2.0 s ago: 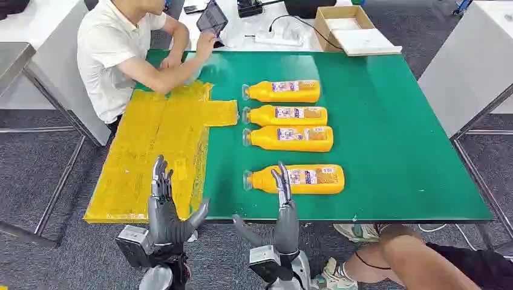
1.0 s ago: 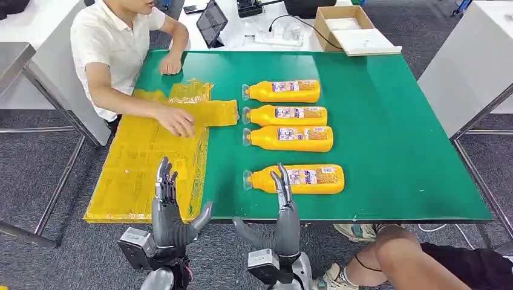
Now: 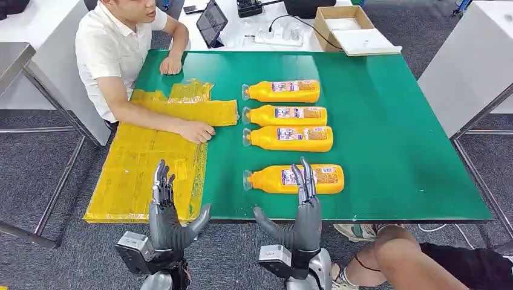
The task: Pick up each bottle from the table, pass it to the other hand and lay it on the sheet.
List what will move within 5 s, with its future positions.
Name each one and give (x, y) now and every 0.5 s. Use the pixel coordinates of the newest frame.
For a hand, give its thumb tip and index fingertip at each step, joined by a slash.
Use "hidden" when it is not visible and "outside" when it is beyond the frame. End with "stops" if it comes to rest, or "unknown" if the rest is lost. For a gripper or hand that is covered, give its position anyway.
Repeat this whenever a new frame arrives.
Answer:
orange detergent bottle: (297, 179) (297, 179) (297, 179) (297, 179) (297, 179) (297, 179) (296, 177) (292, 170) (280, 174) (248, 186) (215, 198)
left robot hand: (209, 205)/(163, 160) (207, 206)/(162, 161) (206, 207)/(160, 161) (205, 207)/(160, 160) (208, 207)/(165, 158) (213, 209)/(172, 159) (215, 209)/(175, 157) (217, 206)/(177, 154) (215, 206)/(176, 154) (219, 213)/(188, 162) (223, 219)/(200, 169)
right robot hand: (256, 208)/(293, 166) (274, 209)/(303, 167) (293, 209)/(314, 168) (313, 207)/(326, 167) (315, 207)/(327, 166) (312, 200)/(320, 159) (309, 198)/(316, 156) (310, 187)/(315, 156) (302, 194)/(306, 161) (271, 207)/(276, 171) (241, 221)/(246, 182)
human hand with round black device: outside outside outside (511, 147)/(497, 130) (489, 150)/(472, 136) (484, 149)/(468, 135) (460, 153)/(453, 138) (467, 157)/(459, 143) (509, 159)/(508, 143) outside outside

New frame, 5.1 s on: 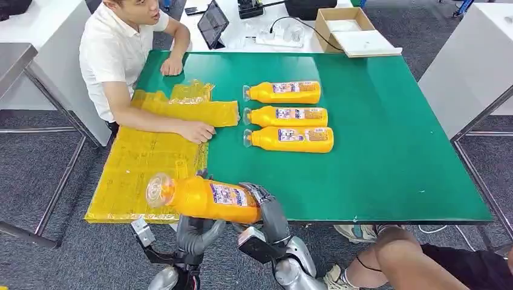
orange detergent bottle: (208, 200) (197, 204) (190, 204) (187, 199) (188, 188) (192, 177) (195, 171) (195, 172) (199, 174) stops
orange detergent bottle: (290, 139) (290, 139) (290, 139) (290, 139) (290, 139) (290, 139) (290, 139) (290, 139) (290, 139) (302, 149) (314, 159)
left robot hand: (224, 220)/(202, 171) (216, 211)/(200, 167) (211, 209)/(197, 173) (207, 202)/(192, 181) (208, 193)/(195, 175) (206, 189)/(198, 159) (205, 185)/(202, 151) (206, 184)/(206, 155) (224, 191)/(231, 146) (213, 172)/(200, 121) (202, 152)/(170, 96)
right robot hand: (235, 224)/(240, 184) (224, 228)/(229, 187) (217, 238)/(222, 190) (219, 254)/(219, 198) (230, 262)/(222, 207) (238, 261)/(232, 207) (242, 262)/(237, 209) (241, 265)/(235, 213) (242, 266)/(235, 214) (245, 265)/(238, 213) (248, 264)/(242, 213)
human hand (man in white shirt) on the left: (212, 127)/(215, 133) (212, 127)/(215, 133) (211, 127)/(215, 133) (210, 127)/(214, 133) (210, 125)/(213, 132) (211, 123)/(213, 130) (210, 123)/(213, 130) (208, 127)/(211, 132) (187, 107)/(192, 115) (232, 132)/(238, 140) (278, 157)/(284, 166)
human hand with round black device: outside outside outside outside outside outside (441, 249)/(426, 258) (475, 240)/(438, 243) outside outside outside

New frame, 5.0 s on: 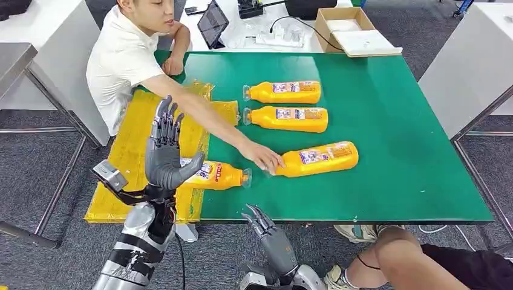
orange detergent bottle: (199, 174) (185, 172) (178, 123) (180, 91) (181, 85) stops
orange detergent bottle: (314, 159) (300, 175) (298, 176) (298, 172) (295, 172) (292, 173) (289, 174) (285, 170) (288, 158) (246, 180) (210, 196)
left robot hand: (202, 152)/(170, 96) (197, 184)/(160, 124) (202, 193)/(163, 132) (206, 194)/(167, 131) (208, 194)/(171, 130) (211, 194)/(175, 128) (210, 193)/(172, 129) (200, 191)/(156, 132) (192, 198)/(146, 143) (210, 214)/(178, 148) (221, 218)/(198, 149)
right robot hand: (248, 264)/(242, 213) (292, 228)/(298, 182) (319, 197)/(320, 154) (323, 187)/(326, 145) (320, 186)/(321, 149) (317, 187)/(314, 154) (314, 188)/(311, 157) (309, 189)/(310, 156) (298, 188)/(319, 154) (263, 208)/(279, 169) (236, 221)/(242, 177)
human hand (man in white shirt) on the left: (278, 157)/(284, 166) (253, 163)/(255, 179) (225, 117)/(226, 130) (219, 84)/(229, 93) (220, 90)/(228, 96) (220, 103)/(224, 109) stops
human hand with round black device: outside outside (496, 140)/(476, 126) (488, 149)/(469, 134) (487, 154)/(468, 142) (488, 159)/(469, 148) outside outside outside outside outside

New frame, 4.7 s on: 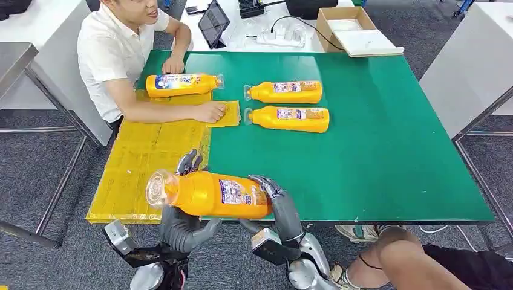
orange detergent bottle: (215, 195) (207, 197) (203, 197) (200, 196) (190, 191) (177, 178) (191, 174) (200, 177) stops
orange detergent bottle: (288, 119) (288, 119) (288, 119) (288, 119) (288, 119) (288, 119) (288, 119) (288, 119) (289, 119) (300, 127) (314, 156)
left robot hand: (219, 220)/(194, 150) (223, 216)/(201, 148) (228, 211)/(212, 156) (227, 208)/(216, 170) (215, 202)/(194, 172) (204, 189)/(165, 170) (208, 189)/(189, 160) (209, 192)/(210, 158) (210, 190)/(212, 156) (218, 190)/(218, 149) (224, 182)/(208, 131)
right robot hand: (241, 220)/(249, 177) (232, 222)/(238, 177) (227, 224)/(230, 177) (223, 231)/(225, 177) (254, 226)/(267, 169) (352, 194)/(385, 151) (380, 181)/(417, 144) (360, 182)/(391, 144) (348, 181)/(374, 145) (344, 181)/(369, 147) (342, 183)/(367, 149)
human hand (man in white shirt) on the left: (222, 105)/(225, 111) (222, 105)/(225, 111) (222, 105)/(225, 111) (222, 105)/(225, 111) (222, 105)/(225, 111) (222, 105)/(225, 111) (237, 105)/(241, 114) (254, 106)/(263, 115) (260, 108)/(273, 113) (269, 116)/(280, 121) (279, 146)/(288, 152)
human hand with round black device: outside outside outside outside outside outside (471, 270)/(464, 284) (460, 265)/(441, 278) (477, 265)/(439, 271) outside outside

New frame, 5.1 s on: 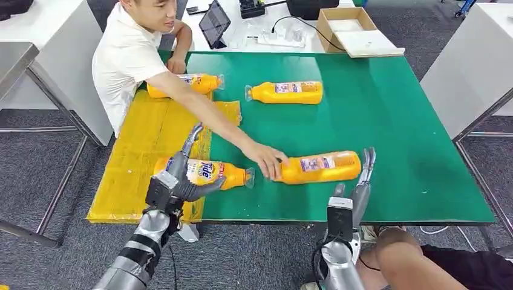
orange detergent bottle: (201, 174) (194, 172) (184, 131) (182, 106) stops
orange detergent bottle: (316, 167) (304, 178) (298, 181) (299, 174) (298, 172) (296, 172) (292, 174) (286, 157) (276, 148) (229, 168) (196, 191)
left robot hand: (224, 178)/(201, 123) (201, 173)/(147, 117) (193, 175)/(126, 114) (194, 174)/(129, 113) (199, 177)/(139, 115) (200, 178)/(144, 116) (197, 174)/(139, 118) (197, 182)/(148, 144) (211, 202)/(169, 155) (217, 207)/(176, 160) (220, 205)/(188, 153)
right robot hand: (341, 184)/(366, 150) (308, 194)/(332, 153) (307, 191)/(322, 148) (315, 186)/(326, 145) (318, 184)/(322, 149) (317, 184)/(319, 154) (315, 187)/(314, 158) (300, 183)/(315, 152) (286, 180)/(307, 147) (249, 197)/(264, 158) (224, 218)/(232, 175)
human hand (man in white shirt) on the left: (280, 157)/(289, 163) (247, 168)/(242, 181) (225, 127)/(220, 140) (219, 113)/(221, 123) (207, 135)/(209, 142) (204, 141)/(206, 147) stops
human hand with round black device: outside (511, 136)/(499, 119) (507, 139)/(487, 125) (502, 148)/(479, 137) (495, 156)/(478, 143) (497, 153)/(480, 143) (507, 149)/(500, 133) outside outside outside outside

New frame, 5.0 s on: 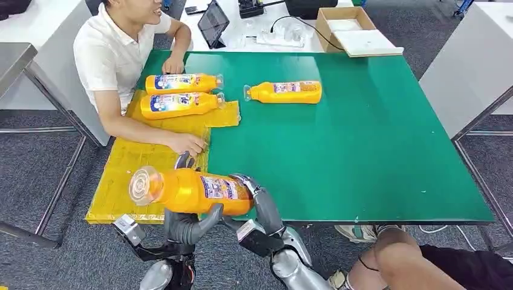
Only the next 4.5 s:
orange detergent bottle: (196, 191) (200, 194) (201, 197) (200, 194) (200, 183) (194, 177) (189, 174) (184, 172) (185, 172) (189, 173)
orange detergent bottle: (285, 92) (285, 92) (285, 92) (285, 92) (285, 92) (284, 92) (283, 92) (282, 92) (288, 98) (295, 105)
left robot hand: (220, 205)/(188, 153) (221, 206)/(202, 164) (219, 208)/(207, 172) (216, 206)/(198, 171) (212, 199)/(194, 164) (204, 196)/(200, 157) (202, 192)/(200, 156) (199, 188)/(200, 155) (210, 187)/(209, 151) (224, 187)/(219, 147)
right robot hand: (224, 218)/(232, 175) (222, 224)/(227, 177) (219, 231)/(220, 178) (223, 236)/(217, 181) (235, 238)/(225, 184) (235, 236)/(233, 180) (237, 233)/(235, 178) (238, 230)/(237, 176) (242, 228)/(243, 175) (248, 225)/(249, 175)
human hand (man in white shirt) on the left: (203, 142)/(205, 148) (204, 141)/(207, 147) (204, 140)/(207, 146) (202, 139)/(205, 145) (196, 126)/(199, 131) (198, 104)/(203, 108) (225, 94)/(233, 98) (251, 84)/(263, 88) (261, 91)/(272, 96) (268, 102)/(277, 107)

